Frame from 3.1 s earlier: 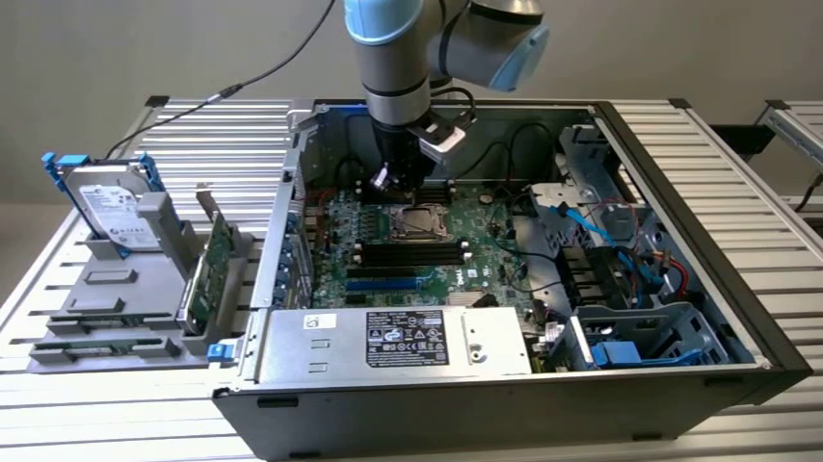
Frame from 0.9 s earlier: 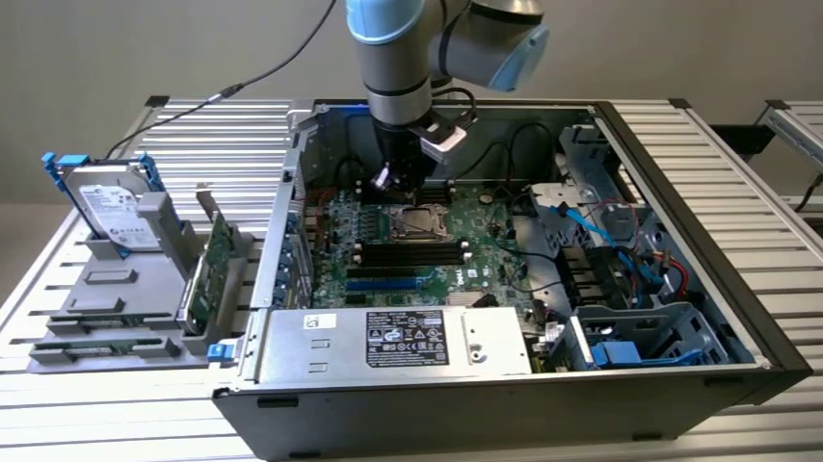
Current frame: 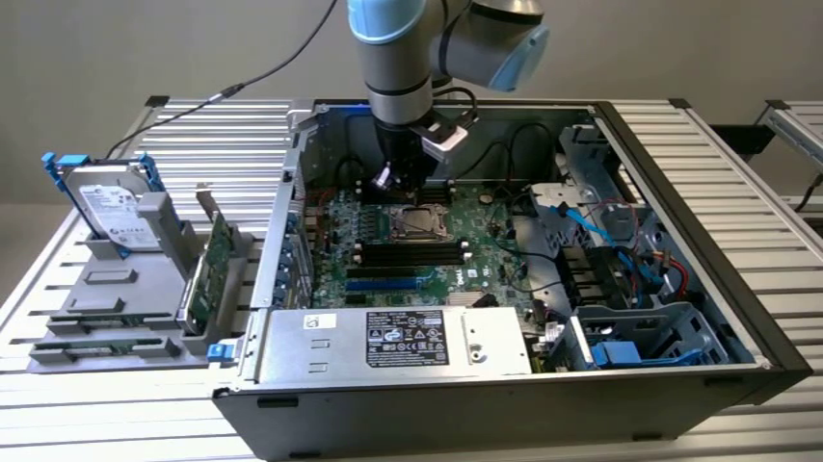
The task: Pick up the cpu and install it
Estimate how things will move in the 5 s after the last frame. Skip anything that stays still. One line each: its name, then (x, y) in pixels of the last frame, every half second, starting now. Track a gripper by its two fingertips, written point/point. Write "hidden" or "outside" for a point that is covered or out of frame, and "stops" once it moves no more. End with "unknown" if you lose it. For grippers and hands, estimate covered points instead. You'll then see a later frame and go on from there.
gripper: (415, 201)/(416, 201) (416, 201)/(416, 201) (416, 202)/(416, 202) (416, 202)/(416, 202) (416, 202)/(416, 202) (417, 201)/(417, 201) (418, 199)/(418, 199) (418, 190)/(418, 190) (417, 184)/(418, 183) (414, 180)/(414, 180) (412, 178)/(413, 177)

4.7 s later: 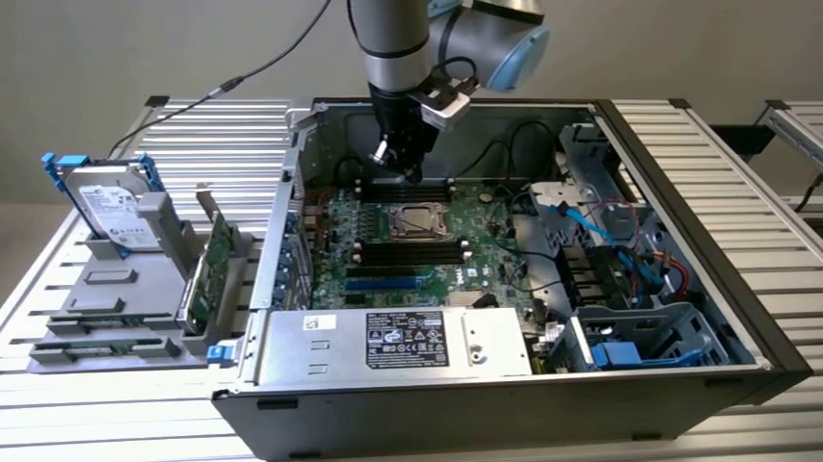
gripper: (413, 179)/(413, 179) (412, 178)/(413, 177) (412, 179)/(412, 179) (411, 184)/(411, 183) (410, 189)/(411, 188) (408, 190)/(409, 190) (407, 192)/(408, 191) (406, 193)/(406, 193) stops

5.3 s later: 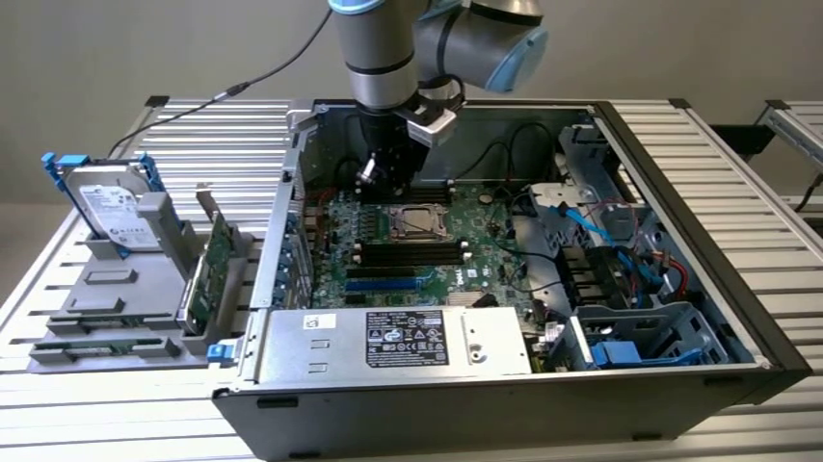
gripper: (404, 200)/(404, 200) (403, 201)/(404, 200) (403, 202)/(404, 202) (404, 203)/(404, 203) (404, 204)/(404, 204) (404, 208)/(404, 208) (404, 206)/(404, 206) (404, 205)/(404, 205) (404, 207)/(404, 207) (403, 211)/(404, 210) (402, 219)/(402, 219)

